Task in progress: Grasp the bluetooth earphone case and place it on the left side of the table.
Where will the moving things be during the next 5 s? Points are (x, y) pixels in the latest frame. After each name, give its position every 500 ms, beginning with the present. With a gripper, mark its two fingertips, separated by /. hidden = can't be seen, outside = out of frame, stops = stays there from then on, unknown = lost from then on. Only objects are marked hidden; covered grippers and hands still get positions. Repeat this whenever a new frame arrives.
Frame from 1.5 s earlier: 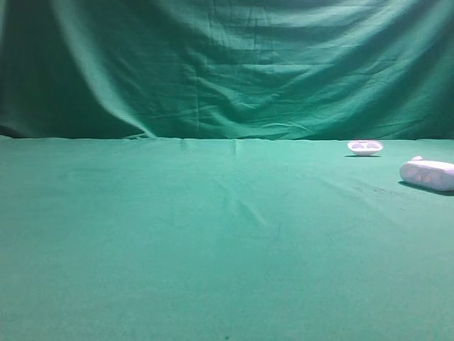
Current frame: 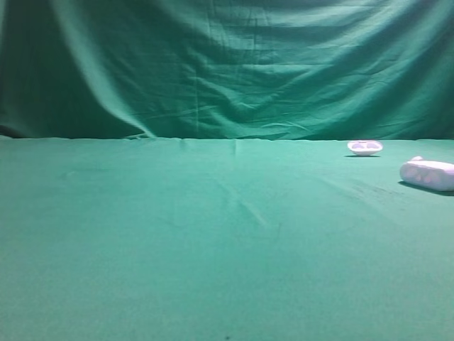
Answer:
white earphone case: (430, 175) (430, 175) (430, 175) (430, 175) (430, 175) (430, 175) (430, 175) (385, 115) (190, 66) (66, 140) (48, 163)
black robot gripper: outside outside outside outside outside outside (415, 189)/(451, 179) (370, 124)/(409, 114) (170, 71)/(209, 66) (45, 152)/(89, 144) (30, 144)/(82, 137)

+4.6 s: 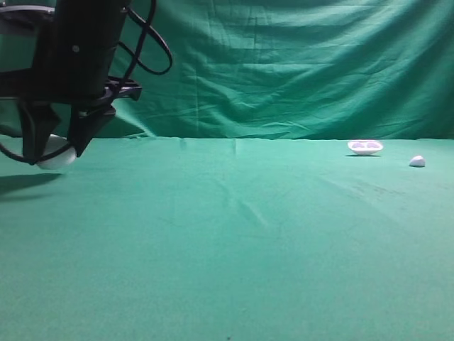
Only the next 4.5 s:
white earphone case: (53, 152) (46, 163) (39, 167) stops
black robot gripper: (32, 164)/(77, 156) (31, 136)/(84, 130) (35, 97)/(92, 94) outside outside outside outside outside outside outside

